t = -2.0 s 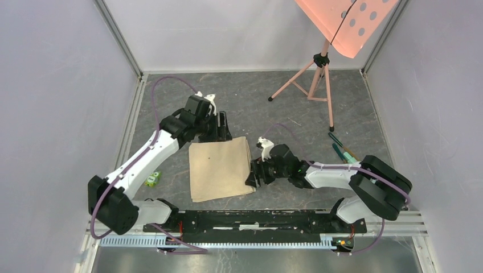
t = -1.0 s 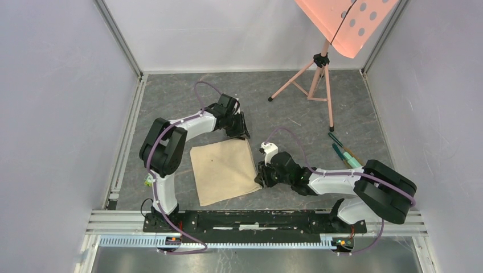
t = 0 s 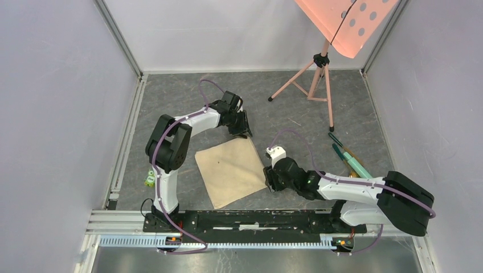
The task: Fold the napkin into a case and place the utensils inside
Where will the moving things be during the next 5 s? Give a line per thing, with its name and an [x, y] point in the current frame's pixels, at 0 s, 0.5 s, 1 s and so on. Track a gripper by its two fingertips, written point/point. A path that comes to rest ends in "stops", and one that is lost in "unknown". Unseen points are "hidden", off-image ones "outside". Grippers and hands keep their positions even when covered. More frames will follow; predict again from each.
beige cloth napkin: [232, 171] [233, 171] [234, 171] [235, 171] [243, 171] [244, 171] [246, 167] stops
robot's left gripper: [247, 137]/[252, 136] [248, 136]/[252, 135] [248, 136]/[253, 134] [245, 129]/[252, 127] [223, 137]/[232, 134] [222, 156]/[231, 153] [225, 152]/[233, 149] [212, 135]/[224, 131] [167, 128]/[184, 122] [169, 133]/[187, 128] [171, 134]/[188, 129]
robot's right gripper: [266, 183]/[275, 177] [269, 182]/[275, 178] [270, 182]/[278, 177] [269, 176]/[274, 173] [282, 171]/[289, 167] [272, 161]/[282, 155] [275, 157]/[282, 152] [258, 155]/[272, 144] [231, 197]/[242, 185] [232, 199]/[240, 190] [236, 196]/[238, 194]

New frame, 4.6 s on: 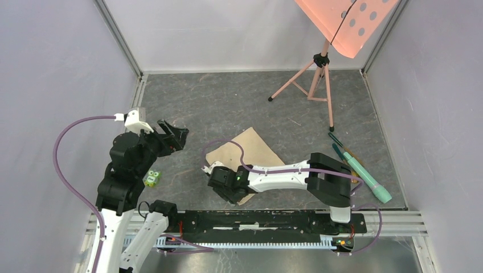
robot's left gripper: [170, 134]/[187, 128] [171, 135]/[189, 130] [193, 161]/[207, 151] [211, 174]/[218, 159] [216, 168]/[219, 162] [216, 159]/[216, 159] [226, 155]/[226, 155] [236, 152]/[236, 152] [234, 152]/[234, 152] [234, 151]/[235, 151] [226, 140]/[237, 135]
robot's right gripper: [233, 200]/[241, 190] [237, 194]/[237, 194] [239, 187]/[239, 187] [240, 183]/[240, 183] [240, 182]/[240, 182] [240, 189]/[240, 189] [250, 185]/[250, 185] [257, 182]/[257, 182] [255, 183]/[261, 177] [255, 176]/[259, 173] [260, 172]/[260, 172]

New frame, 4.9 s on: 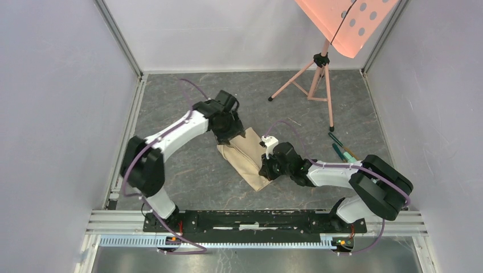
robot's left gripper: [230, 143]/[243, 136] [224, 145]/[224, 145] [230, 142]/[230, 142] [232, 141]/[233, 140] [234, 141]/[234, 141] [234, 141]/[234, 141] [234, 142]/[234, 142] [233, 143]/[234, 143] [232, 143]/[237, 138] [232, 140]/[233, 139] [234, 148]/[234, 148]
robot's right gripper: [260, 172]/[260, 172] [260, 172]/[260, 172] [259, 173]/[260, 172] [259, 173]/[259, 173] [260, 176]/[260, 176] [235, 162]/[243, 155] [222, 161]/[226, 158] [237, 180]/[241, 177] [251, 188]/[254, 184] [257, 178]/[260, 175] [259, 179]/[261, 177]

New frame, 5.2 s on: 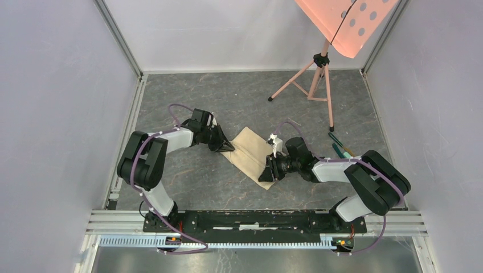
beige cloth napkin: [254, 158] [254, 158] [254, 158] [256, 157] [254, 156] [252, 155] [248, 158] [245, 161] stops
robot's left gripper: [234, 149]/[234, 149] [236, 145]/[237, 144] [233, 144]/[239, 140] [233, 151]/[238, 147] [233, 143]/[240, 139] [224, 139]/[238, 135] [224, 159]/[239, 157] [251, 181]/[266, 184] [261, 182]/[271, 185] [261, 184]/[261, 184] [258, 182]/[258, 182]
robot's right gripper: [259, 179]/[261, 177] [259, 180]/[262, 178] [257, 176]/[261, 173] [260, 186]/[263, 183] [248, 189]/[252, 185] [273, 161]/[283, 158] [262, 183]/[266, 181] [287, 164]/[302, 163] [288, 165]/[302, 164] [283, 166]/[298, 164] [268, 164]/[279, 166]

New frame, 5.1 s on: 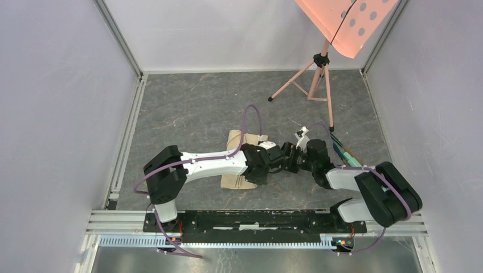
robot's left gripper: [257, 182]/[257, 182] [256, 183]/[256, 183] [258, 184]/[258, 184] [257, 177]/[268, 178] [237, 144]/[238, 144] [242, 149]/[242, 149] [242, 149]/[242, 149] [226, 146]/[231, 141] [227, 156]/[227, 156] stops
robot's right gripper: [266, 163]/[276, 166] [259, 158]/[267, 162] [260, 157]/[265, 159] [263, 156]/[263, 156] [263, 153]/[263, 153] [257, 146]/[257, 146] [241, 151]/[241, 151] [242, 151]/[242, 151] [234, 151]/[234, 151] [230, 156]/[230, 156] [227, 158]/[231, 157]

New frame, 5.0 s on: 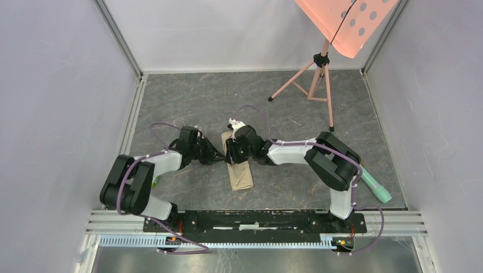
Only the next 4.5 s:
robot's left gripper: [224, 158]/[225, 157] [218, 157]/[221, 154] [225, 166]/[228, 163] [231, 169]/[233, 168] [228, 169]/[231, 167] [218, 136]/[226, 132] [227, 142]/[231, 142] [226, 142]/[229, 142] stops
robot's right gripper: [227, 159]/[232, 157] [226, 153]/[238, 148] [231, 147]/[244, 143] [231, 144]/[243, 140] [231, 140]/[235, 139] stops

